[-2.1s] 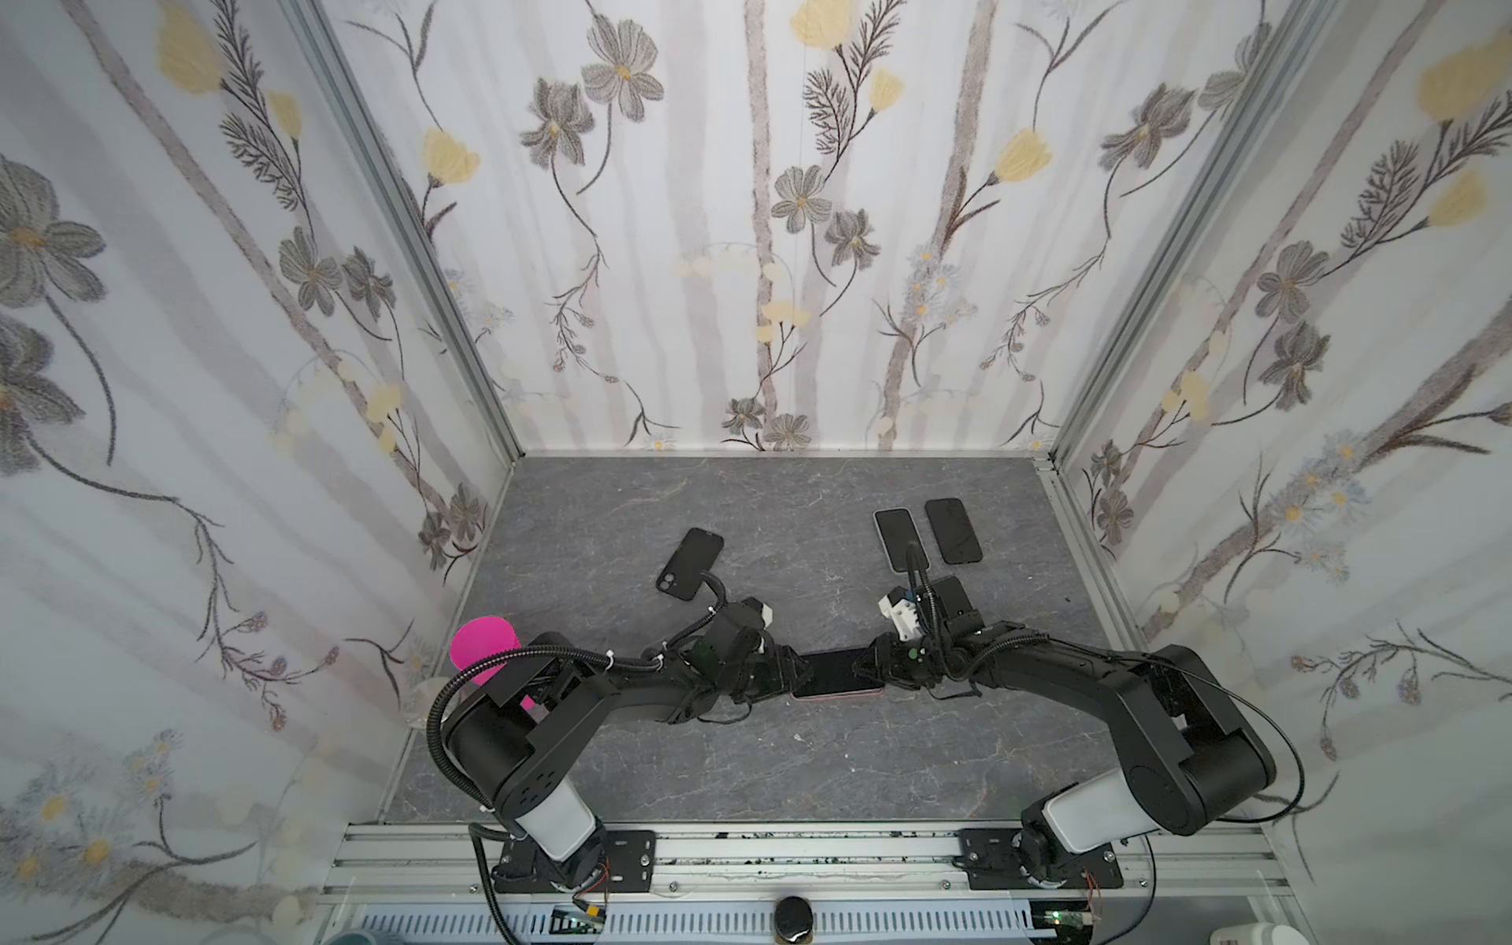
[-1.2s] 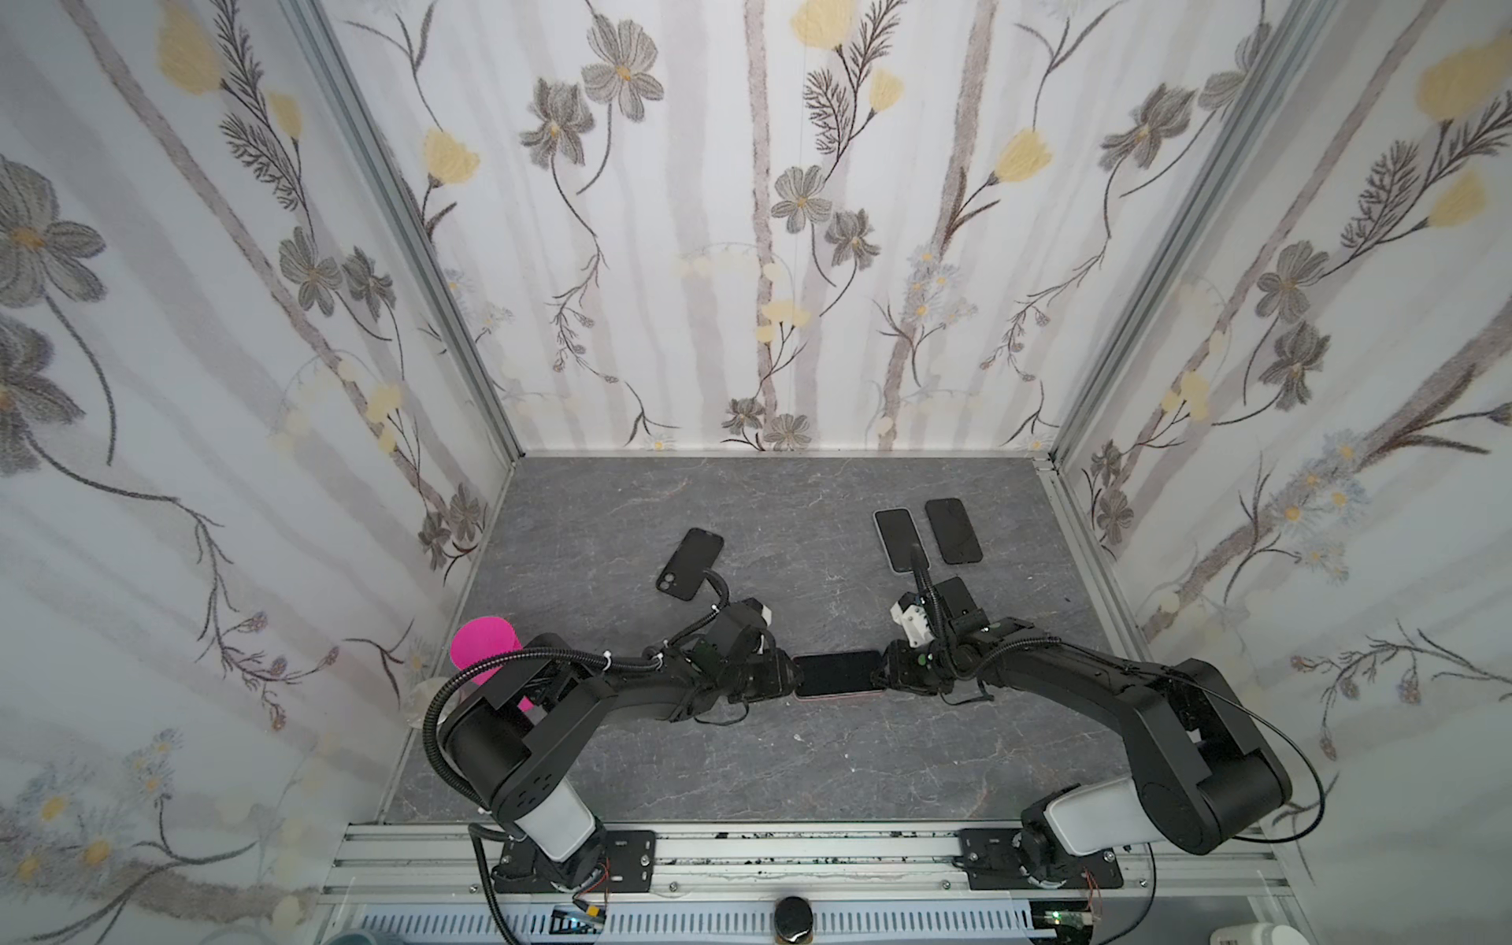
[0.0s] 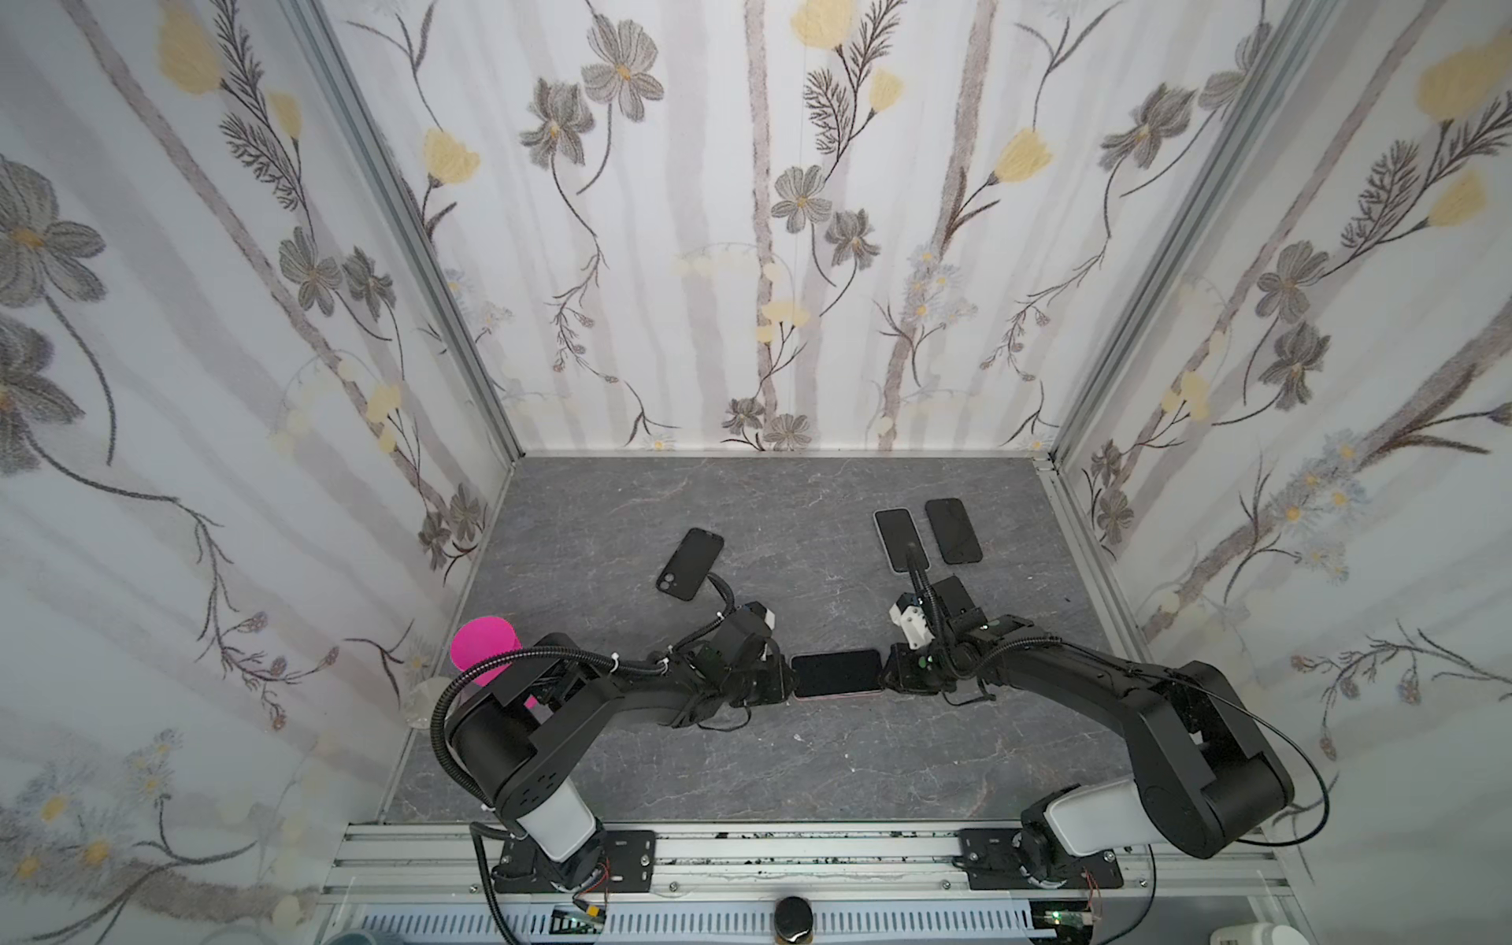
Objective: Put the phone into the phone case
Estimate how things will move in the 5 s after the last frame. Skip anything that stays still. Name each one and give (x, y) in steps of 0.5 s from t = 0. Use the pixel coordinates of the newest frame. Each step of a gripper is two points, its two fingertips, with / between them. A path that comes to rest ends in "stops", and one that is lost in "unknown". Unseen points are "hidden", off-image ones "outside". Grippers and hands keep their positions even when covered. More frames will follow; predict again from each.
robot's left gripper: (786, 685)/(795, 683) (786, 685)/(795, 684) (786, 684)/(796, 683) (780, 681)/(793, 680) (779, 667)/(794, 665) (788, 666)/(799, 665) (787, 666)/(798, 665) (787, 666)/(798, 665) (783, 617)/(796, 617) (733, 573)/(771, 591) (728, 632)/(766, 691)
robot's right gripper: (880, 681)/(890, 682) (880, 685)/(887, 685) (883, 690)/(885, 690) (874, 651)/(883, 651) (872, 647)/(880, 647) (873, 656)/(878, 656) (876, 664)/(880, 664) (874, 660)/(878, 659) (852, 597)/(862, 593) (826, 638)/(852, 591) (837, 717)/(840, 659)

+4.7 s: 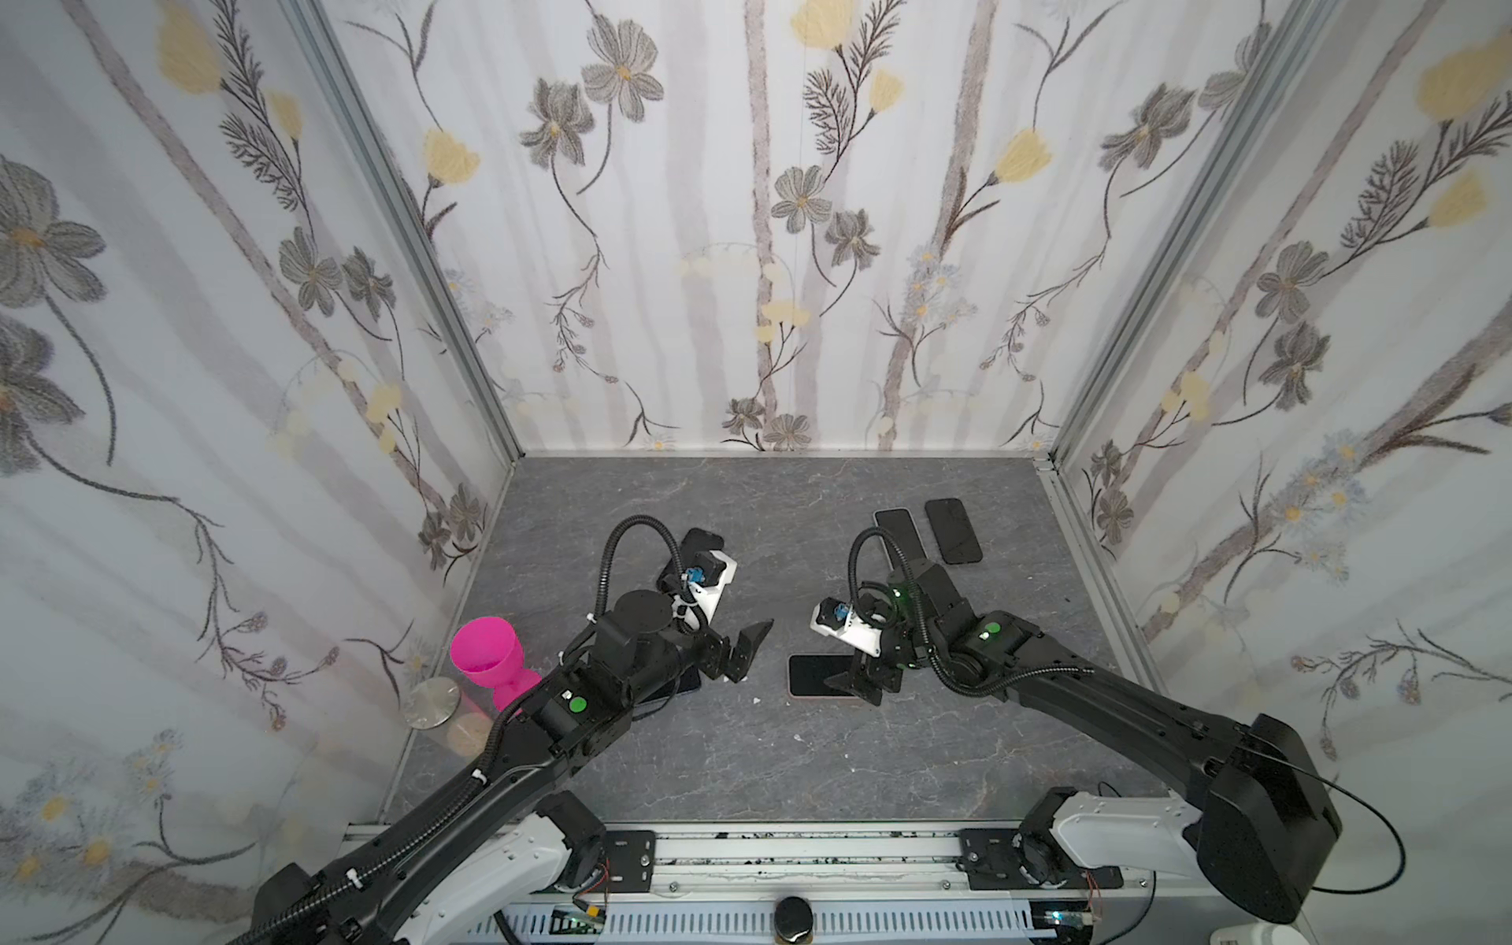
phone in pink case: (834, 676) (834, 676) (834, 676) (834, 673) (838, 641) (841, 606) (843, 571) (846, 555) stops
robot's left gripper: (717, 583)/(771, 623) (732, 642)/(765, 704) (730, 641)/(763, 702) (726, 637)/(760, 698) (723, 633)/(759, 693) (721, 629)/(758, 688) (715, 621)/(756, 676) (700, 609)/(748, 656) (681, 595)/(735, 634) (678, 562)/(726, 575) (697, 544)/(727, 542)
robot's right gripper: (827, 682)/(840, 624) (837, 716)/(839, 659) (841, 713)/(843, 656) (836, 704)/(837, 655) (828, 678)/(837, 641) (827, 612)/(857, 594) (824, 567)/(859, 564) (828, 555)/(870, 557) (826, 540)/(873, 542) (831, 539)/(881, 536) (856, 560)/(903, 554)

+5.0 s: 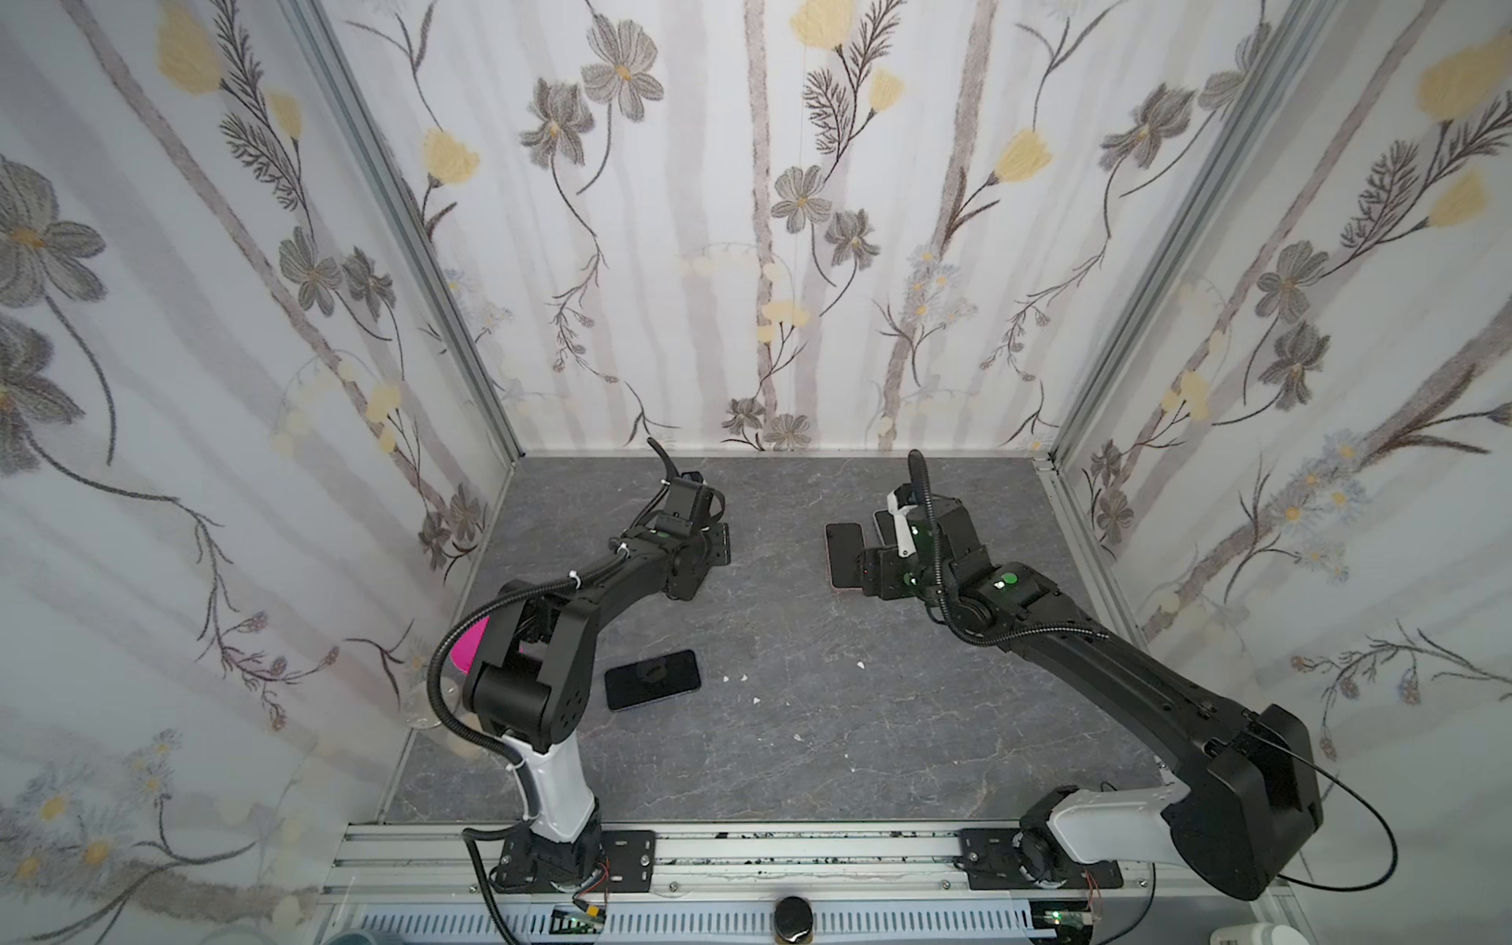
black phone case: (692, 565) (692, 567) (718, 596) (746, 626) (777, 657) stops
robot's left gripper: (697, 544)/(727, 542) (708, 554)/(731, 555) (735, 576)/(748, 579) (794, 649)/(806, 657) (818, 665)/(827, 678) (800, 605)/(822, 627) (653, 567)/(709, 569) (592, 582)/(655, 571) (567, 586)/(630, 569) stops
robot's right gripper: (856, 560)/(903, 554) (864, 565)/(911, 558) (863, 563)/(908, 556) (870, 559)/(915, 551) (875, 559)/(920, 551) (835, 591)/(878, 552) (808, 600)/(844, 544) (720, 653)/(736, 588) (688, 687)/(691, 626) (670, 693)/(670, 634) (665, 701)/(660, 644)

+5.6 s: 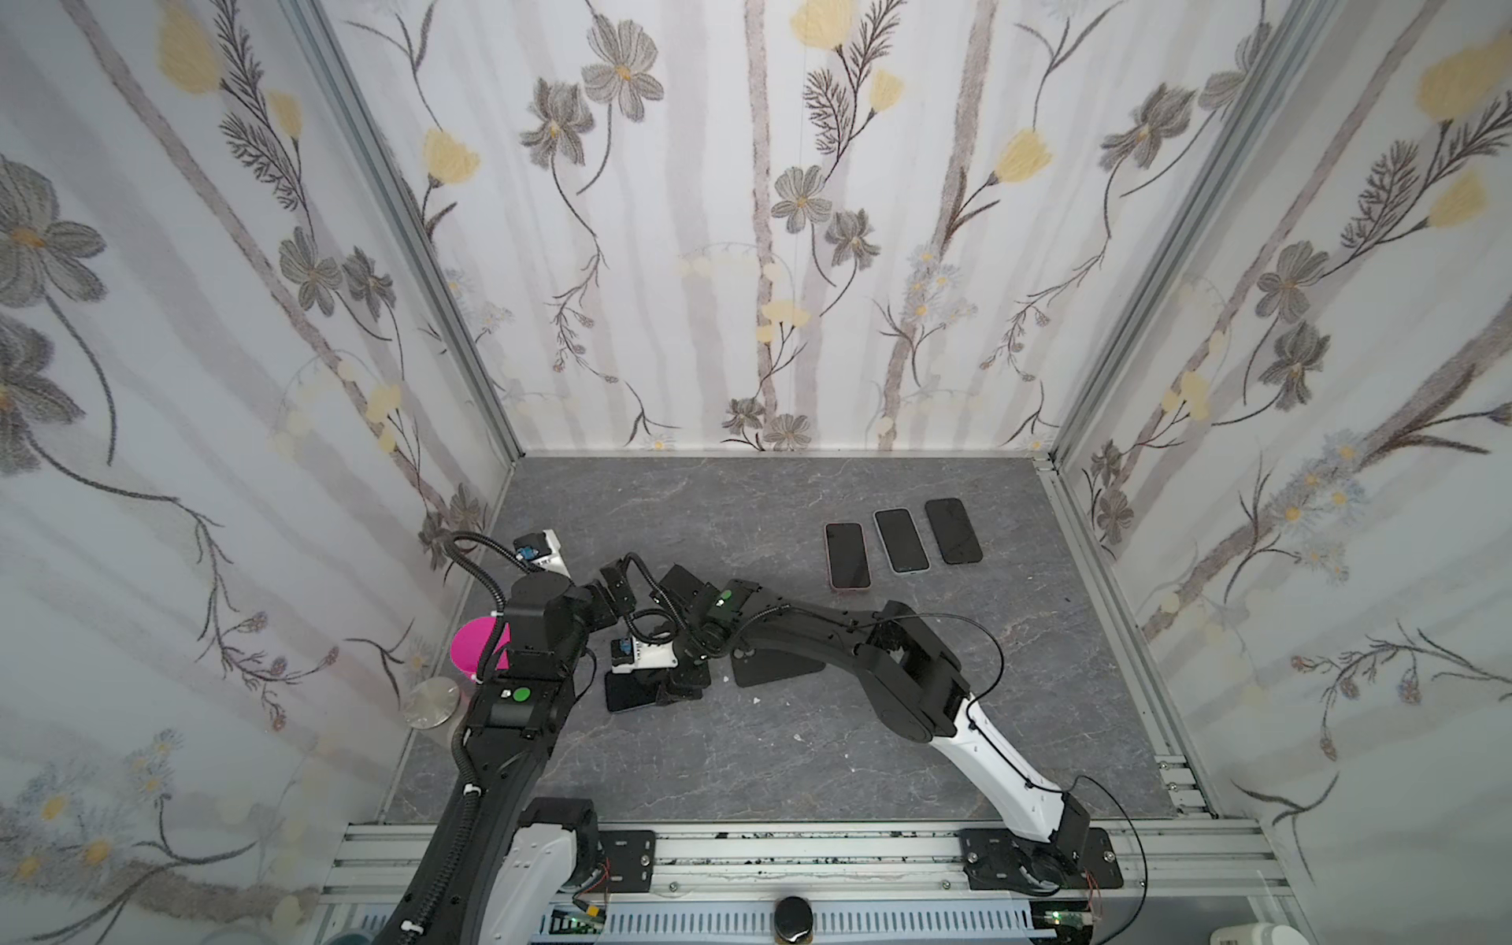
dark smartphone: (652, 683) (669, 683) (676, 680) (677, 678) (688, 669) (738, 658) (805, 649) (827, 643) (830, 635) (832, 631) (816, 606)
robot's left gripper: (560, 585)/(620, 564) (559, 585)/(620, 564) (557, 584)/(618, 563) (556, 584)/(617, 562) (559, 585)/(619, 563) (615, 589)/(665, 578) (728, 600)/(761, 601) (774, 609)/(794, 610) (793, 623)/(801, 624) (799, 624)/(801, 624) (787, 608)/(789, 608)
robot's right gripper: (663, 703)/(658, 663) (677, 700)/(672, 662) (684, 697)/(680, 659) (685, 693)/(681, 654) (688, 681)/(685, 641) (742, 681)/(742, 640) (815, 667)/(822, 625) (832, 661)/(840, 617) (834, 657)/(843, 612) (833, 654)/(842, 609) (823, 628)/(843, 570)

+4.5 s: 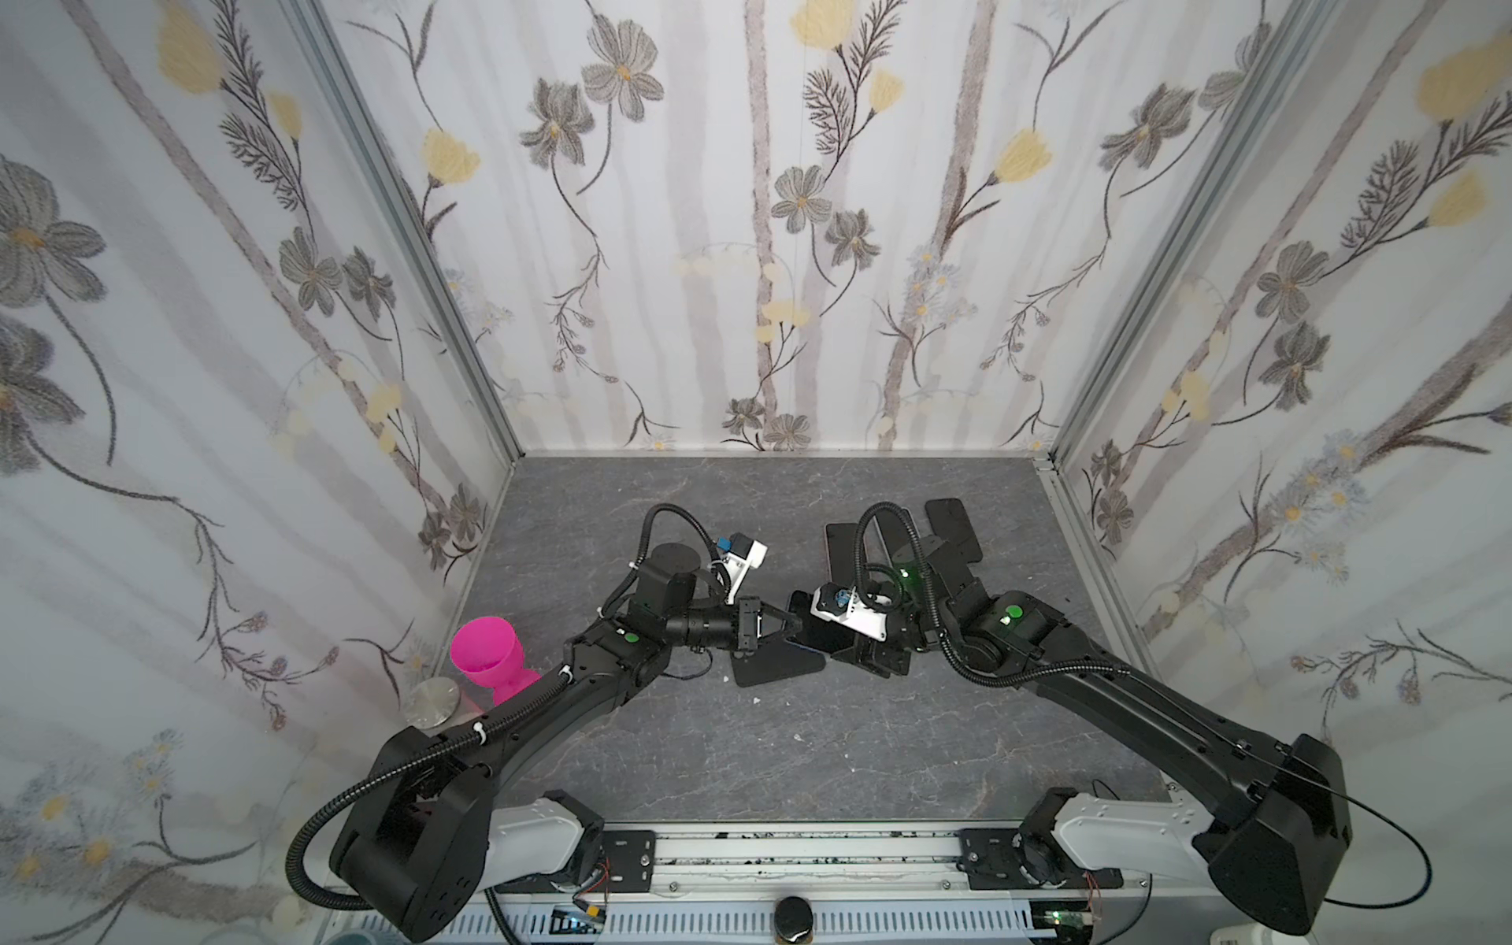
dark smartphone: (832, 631) (816, 606) (793, 563) (790, 543) (791, 543) (789, 543) (803, 550) (800, 594) (790, 634) (785, 643) (780, 647)
robot's left gripper: (799, 624)/(801, 624) (787, 608)/(789, 608) (746, 560)/(747, 560) (746, 549)/(747, 550) (746, 550)/(746, 550) (741, 547)/(741, 548) (670, 541)/(702, 529) (676, 601)/(712, 584) (701, 636)/(737, 620) (717, 652)/(742, 639) (725, 660)/(733, 656)
robot's right gripper: (833, 654)/(842, 609) (823, 628)/(843, 570) (861, 518)/(894, 503) (850, 525)/(853, 519) (832, 542)/(832, 539) (830, 539)/(829, 539) (838, 538)/(839, 538) (833, 589)/(834, 590) (811, 627)/(812, 628) stops

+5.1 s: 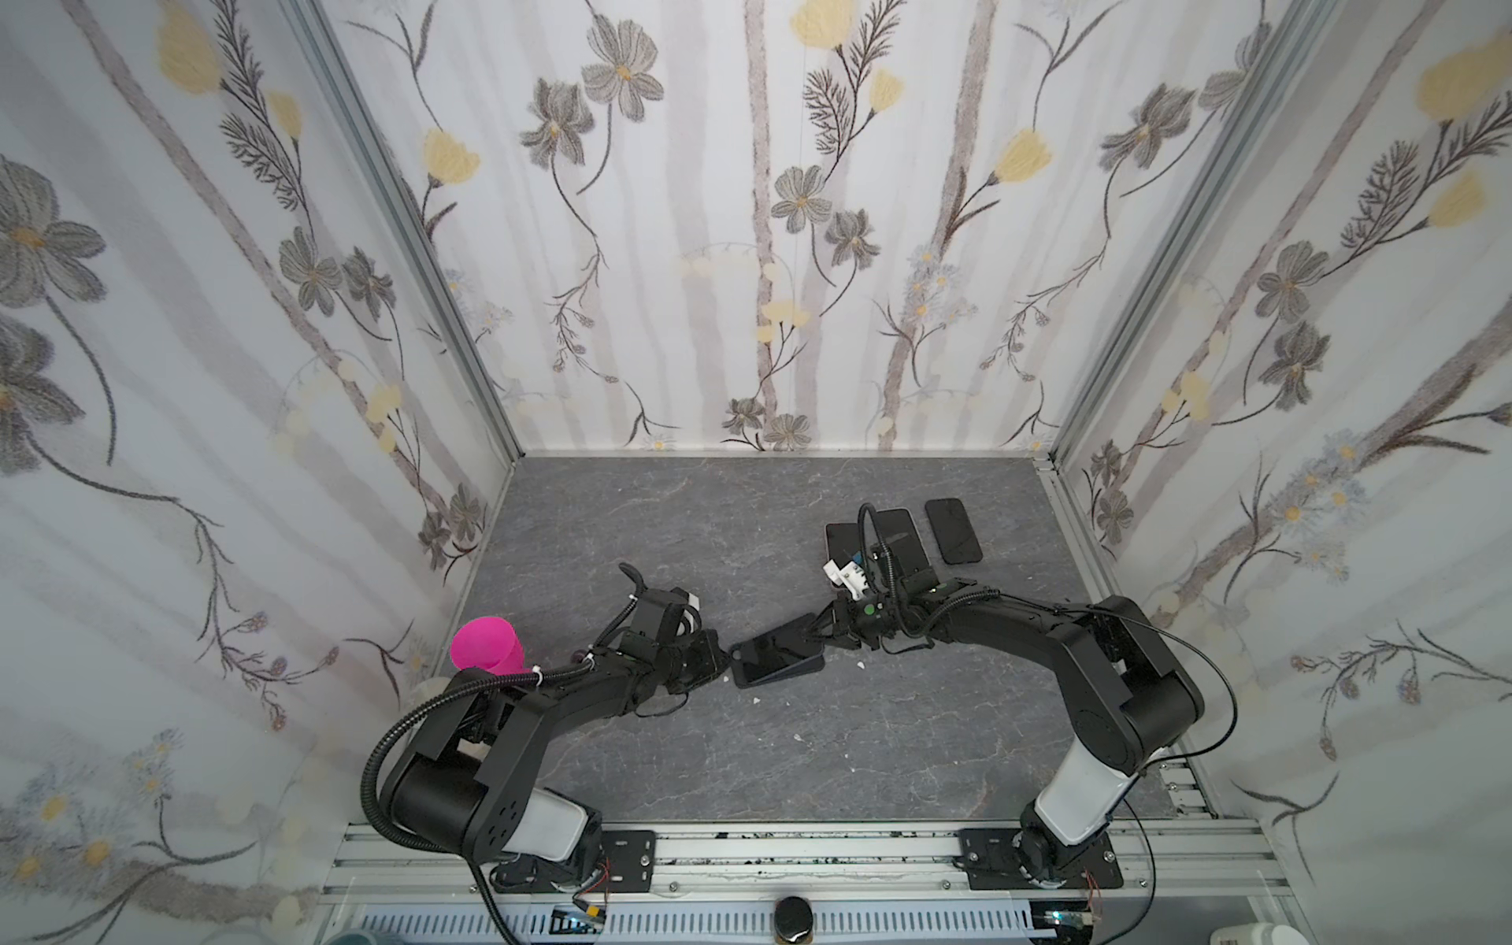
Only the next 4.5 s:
robot's right gripper: (803, 636)/(805, 637) (807, 636)/(809, 637) (807, 637)/(809, 638) (805, 641)/(806, 642) (808, 647)/(812, 649) (812, 647)/(818, 650) (813, 642)/(826, 646) stops

